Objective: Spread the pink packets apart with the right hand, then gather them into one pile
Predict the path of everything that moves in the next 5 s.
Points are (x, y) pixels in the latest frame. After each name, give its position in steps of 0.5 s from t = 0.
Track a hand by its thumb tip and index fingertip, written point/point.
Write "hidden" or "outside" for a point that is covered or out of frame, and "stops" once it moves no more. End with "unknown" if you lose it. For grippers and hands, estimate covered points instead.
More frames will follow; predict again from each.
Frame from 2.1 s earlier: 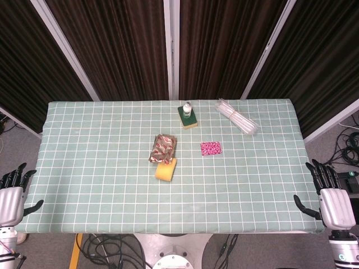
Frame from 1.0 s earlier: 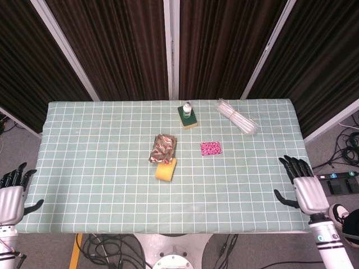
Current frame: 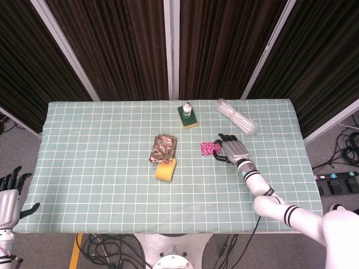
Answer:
pink patterned packet: (211, 149) (211, 149) (213, 152) (216, 159) (217, 160) (217, 160) (217, 163) (219, 166) stops
pink patterned packet: hidden hidden (211, 150) (212, 153) (213, 153) (213, 153) (214, 155) (215, 158) stops
right robot hand: (214, 151)/(215, 142) (207, 150)/(208, 142) (208, 155)/(209, 147) (217, 168)/(218, 159) (215, 160)/(217, 151) (210, 156)/(212, 147) (210, 161)/(212, 152) (215, 167)/(217, 157) (217, 166)/(219, 157) (214, 166)/(216, 156) (217, 169)/(219, 159)

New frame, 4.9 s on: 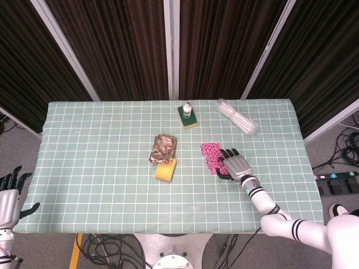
pink patterned packet: (220, 168) (220, 168) (222, 173) stops
right robot hand: (217, 169)/(219, 159) (217, 169)/(218, 160) (220, 175)/(221, 165) (222, 173)/(222, 163) (225, 165)/(221, 147) (219, 157)/(213, 138) (216, 155)/(209, 138) (214, 155)/(207, 139) (213, 155)/(207, 139) (212, 155)/(206, 139) (215, 156)/(210, 140)

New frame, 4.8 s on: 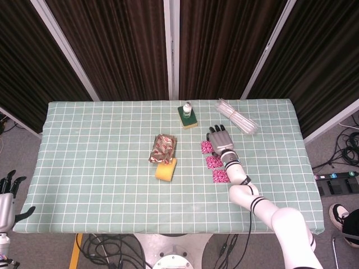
pink patterned packet: (211, 147) (214, 153) (216, 158) (216, 161) stops
right robot hand: (213, 153)/(208, 138) (218, 160)/(212, 144) (224, 172)/(219, 155) (227, 182)/(222, 165) (223, 183)/(219, 166) (223, 181)/(218, 162) (221, 168)/(217, 150) (218, 168)/(214, 150) stops

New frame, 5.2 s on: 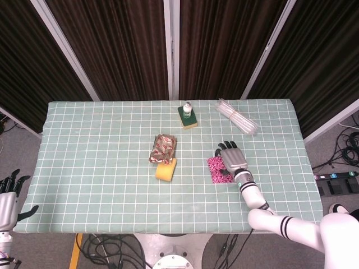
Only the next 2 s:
pink patterned packet: (218, 164) (221, 175) stops
pink patterned packet: (217, 163) (221, 174) stops
right robot hand: (220, 170)/(216, 154) (225, 181)/(220, 165) (225, 184)/(221, 168) (224, 183)/(221, 167) (243, 169)/(242, 144)

